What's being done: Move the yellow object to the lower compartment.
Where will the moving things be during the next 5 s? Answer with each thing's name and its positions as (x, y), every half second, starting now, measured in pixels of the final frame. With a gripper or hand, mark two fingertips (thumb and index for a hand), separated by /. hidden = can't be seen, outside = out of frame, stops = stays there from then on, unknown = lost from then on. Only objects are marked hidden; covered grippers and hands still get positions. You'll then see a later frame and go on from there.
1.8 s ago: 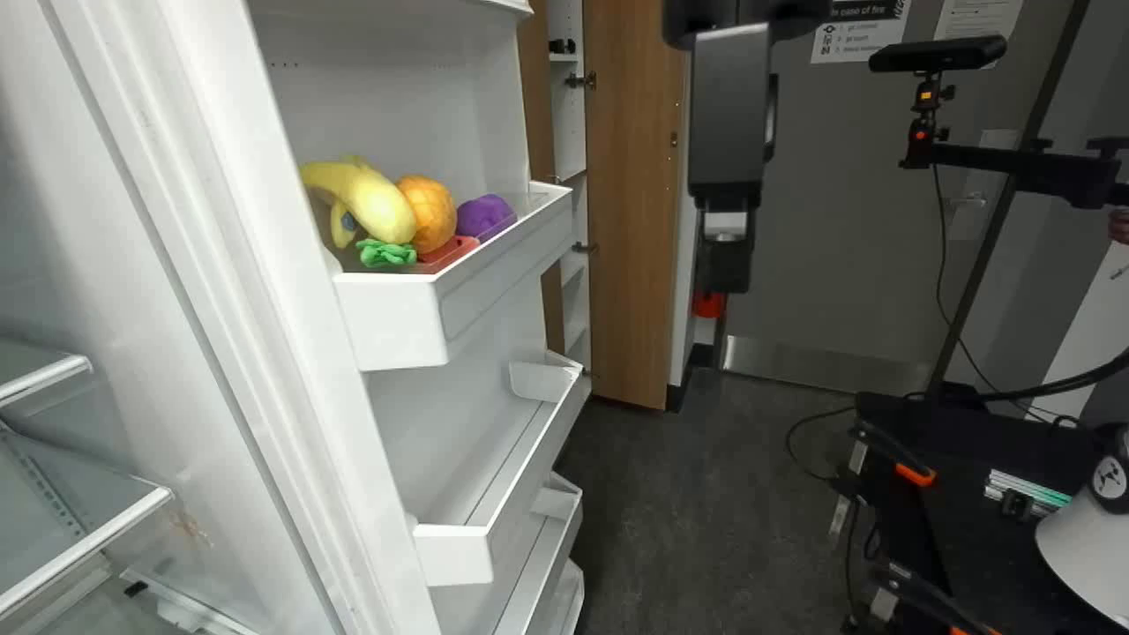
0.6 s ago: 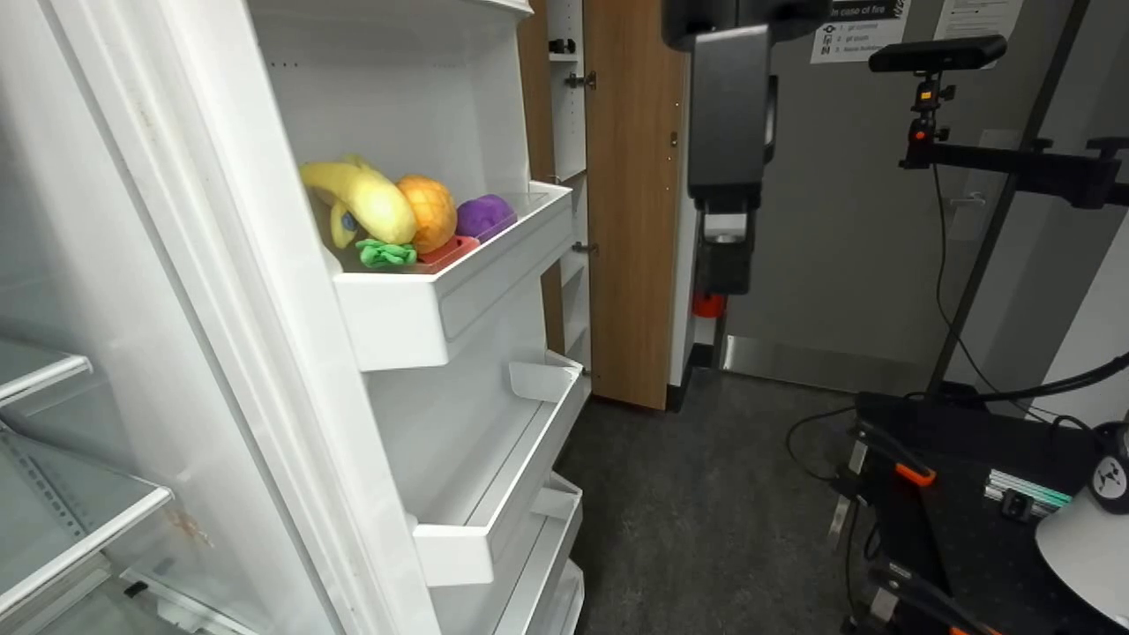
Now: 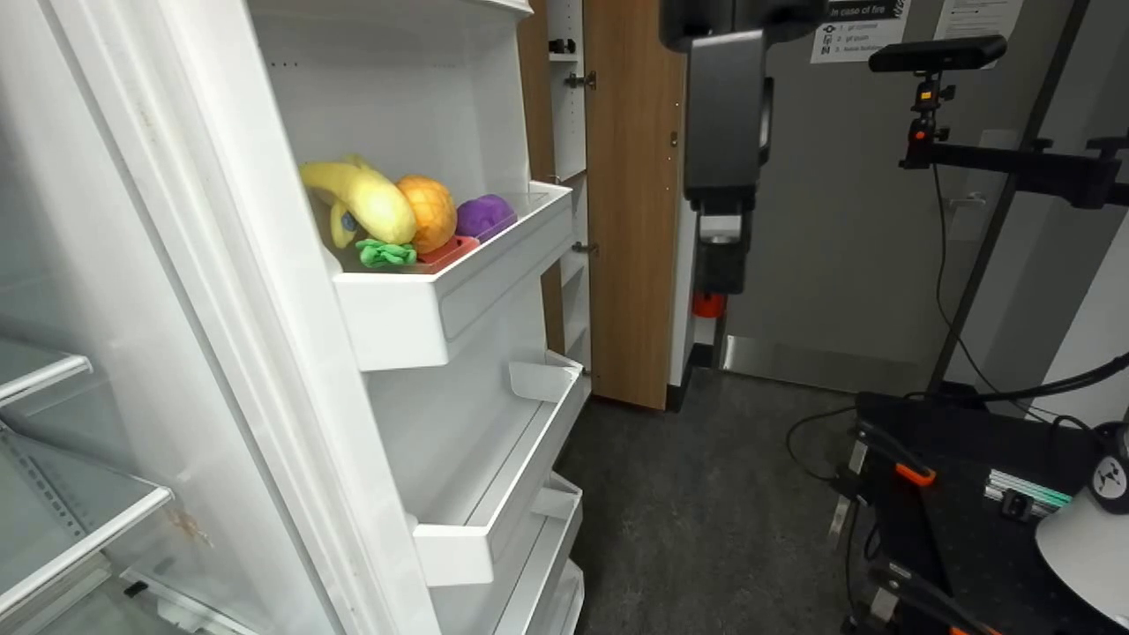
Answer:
gripper: (729, 249)/(716, 287) (644, 204)/(603, 235) (582, 169)/(530, 199) (577, 169)/(525, 199) (547, 168)/(489, 199) (493, 166)/(427, 194) (445, 166)/(373, 194) (426, 185)/(366, 210) (404, 201)/(386, 209) (390, 192)/(387, 194) (397, 199)/(393, 201)

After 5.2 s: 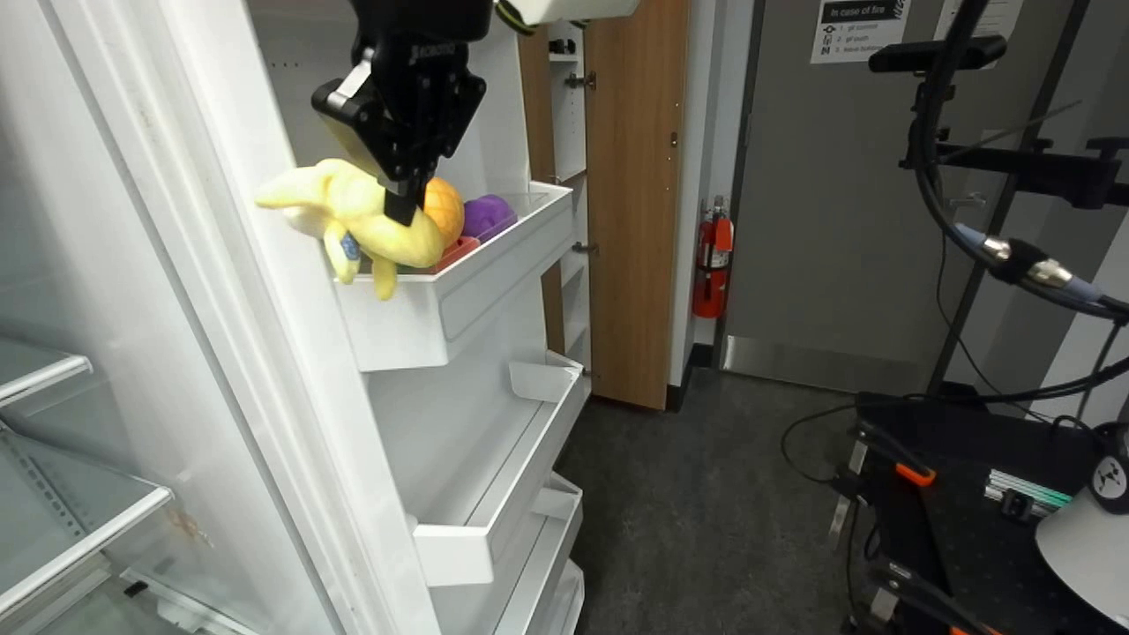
yellow plush banana: (358, 217) (404, 285) (414, 299) (420, 309) (427, 319) (456, 368) (493, 451) (525, 485) (536, 481) stops
operator's hand: outside outside outside outside (1117, 108)/(1106, 127) (1124, 157)/(1120, 175) outside (1110, 211)/(1098, 230) (1083, 218)/(1072, 234) (1081, 219)/(1069, 235) outside
gripper: (406, 210)/(402, 212) (456, 270)/(453, 273) (479, 303)/(476, 307) (479, 303)/(476, 307) (479, 303)/(476, 307) (504, 352)/(502, 355) (533, 439)/(532, 444) (563, 474)/(562, 479) (571, 471)/(570, 475) (559, 479)/(558, 483) (558, 479)/(557, 483)

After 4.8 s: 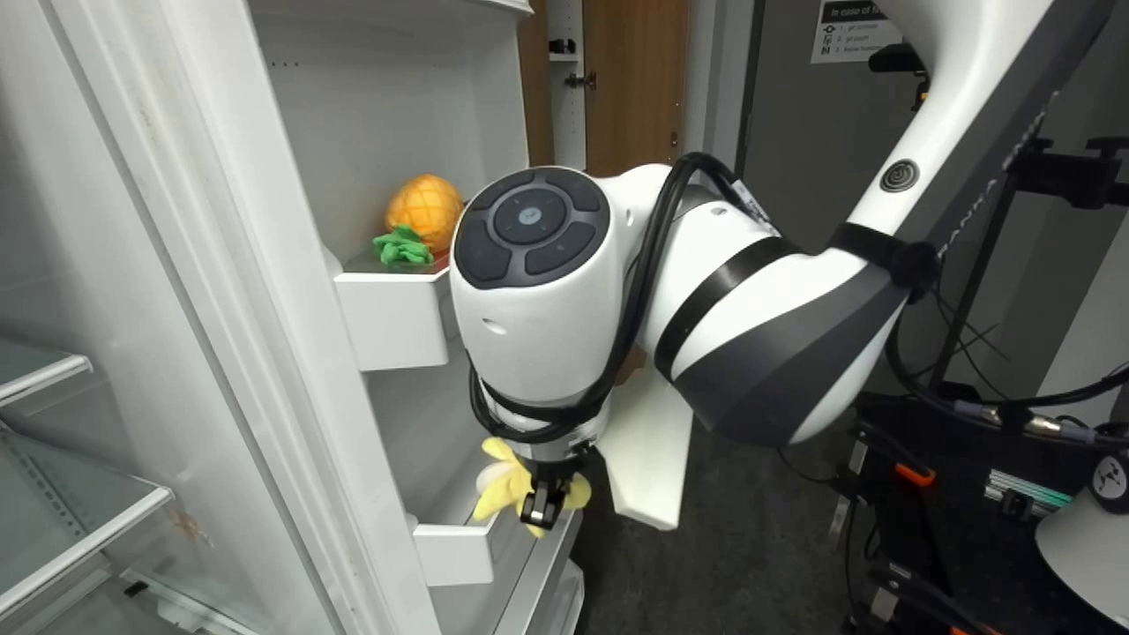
yellow plush banana: (527, 485) (535, 465) (543, 445) (535, 452) (492, 470) (470, 472) (466, 469) (466, 465) (467, 461) stops
gripper: (558, 479)/(557, 483) (559, 477)/(558, 482) (572, 425)/(572, 428) (563, 442)/(563, 446) (523, 458)/(523, 462) (494, 458)/(494, 462) (496, 454)/(496, 458) (507, 438)/(507, 444) (512, 409)/(509, 457) (503, 433)/(491, 512) (512, 425)/(490, 508)

